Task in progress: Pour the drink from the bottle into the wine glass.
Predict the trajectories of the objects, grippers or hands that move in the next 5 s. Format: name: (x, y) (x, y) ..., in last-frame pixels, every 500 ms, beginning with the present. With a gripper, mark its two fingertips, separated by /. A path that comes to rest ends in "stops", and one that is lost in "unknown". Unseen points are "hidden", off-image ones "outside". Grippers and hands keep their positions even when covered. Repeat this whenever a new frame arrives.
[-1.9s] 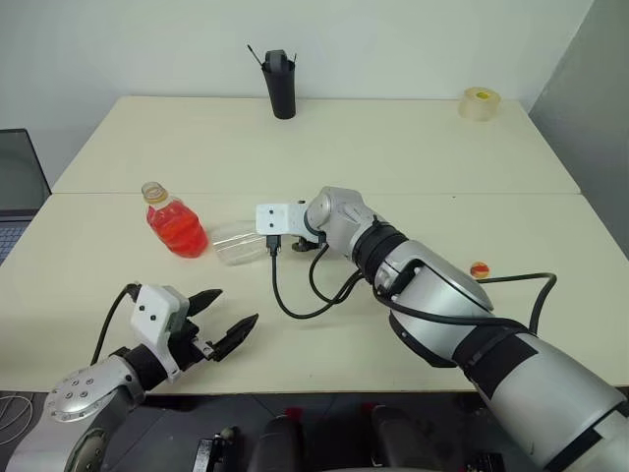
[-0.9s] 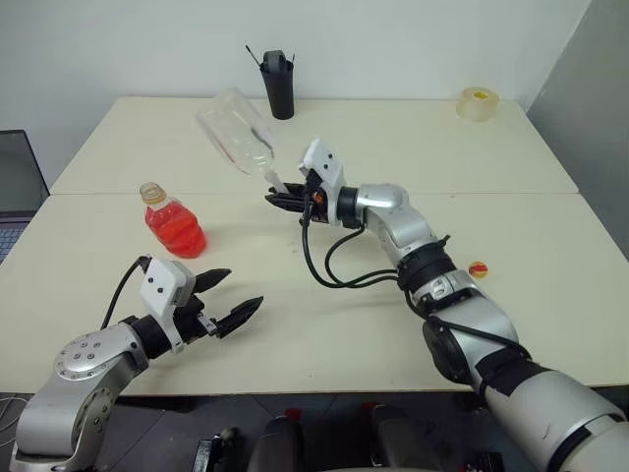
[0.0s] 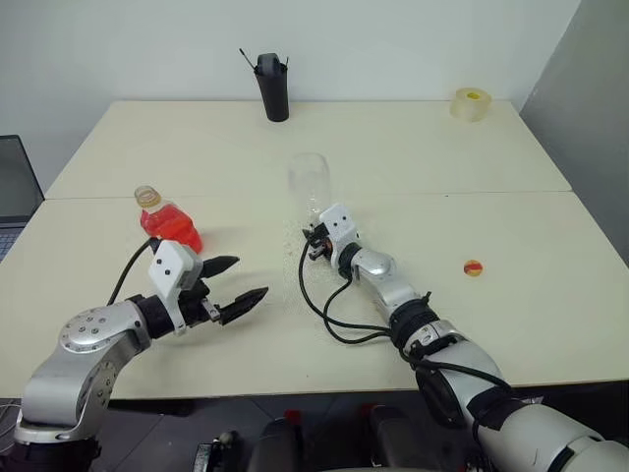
plastic bottle of red drink: (175, 223) (175, 223) (175, 223) (175, 223) (175, 223) (175, 223) (175, 223) (175, 223) (189, 219) (217, 189) (252, 144)
left gripper: (240, 259)/(268, 287) (241, 259)/(269, 287) (240, 258)/(267, 286) (203, 263)/(238, 284) (150, 249)/(195, 262) (135, 223)/(182, 236) (151, 216)/(194, 230) (167, 208)/(214, 219) (175, 209)/(220, 218) (199, 181)/(237, 190) (237, 138)/(269, 151)
right gripper: (313, 226)/(303, 230) (314, 228)/(286, 248) (322, 228)/(296, 253) (350, 216)/(331, 254) (369, 171)/(351, 219) (355, 165)/(336, 211) (355, 166)/(335, 211) (359, 167)/(337, 212) (348, 169)/(329, 220) (377, 164)/(352, 214) (419, 165)/(384, 211)

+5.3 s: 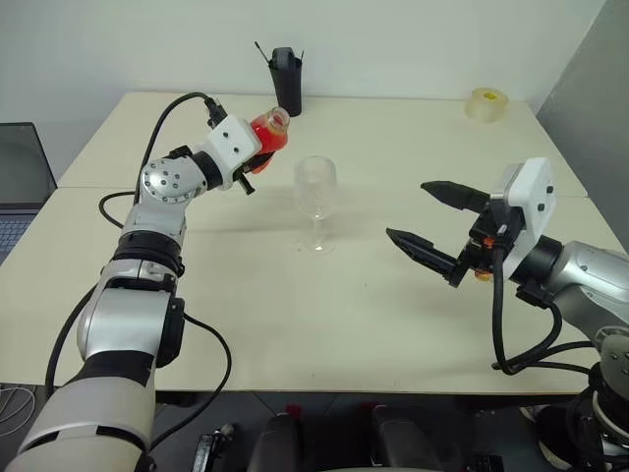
plastic bottle of red drink: (263, 143) (269, 140) (270, 142) (269, 143) (269, 140) (268, 137) (266, 134) (264, 130) (263, 128) (266, 128) (268, 130)
left gripper: (250, 135)/(275, 150) (255, 128)/(276, 152) (268, 128)/(273, 157) (278, 126)/(272, 158) (279, 124)/(272, 157) (276, 119)/(269, 153) (274, 116)/(267, 151) stops
right gripper: (421, 185)/(385, 230) (414, 193)/(380, 237) (411, 197)/(378, 242) (410, 197)/(377, 242) (408, 197)/(375, 243) stops

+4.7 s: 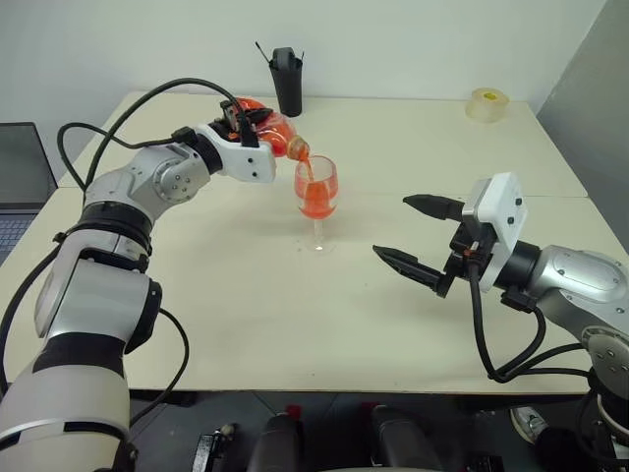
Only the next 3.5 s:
plastic bottle of red drink: (267, 128) (269, 131) (244, 143) (203, 162) (162, 181) (136, 214) stops
left gripper: (273, 110)/(266, 146) (274, 113)/(267, 148) (244, 128)/(246, 156) (195, 152)/(211, 168) (146, 177)/(176, 180) (118, 209)/(152, 209) (110, 211)/(169, 211) (103, 218)/(161, 218)
right gripper: (403, 200)/(372, 247) (405, 199)/(374, 244) (388, 200)/(359, 246) (359, 203)/(332, 251) (330, 207)/(306, 257) (322, 209)/(300, 259) (321, 212)/(300, 261) (327, 213)/(308, 262)

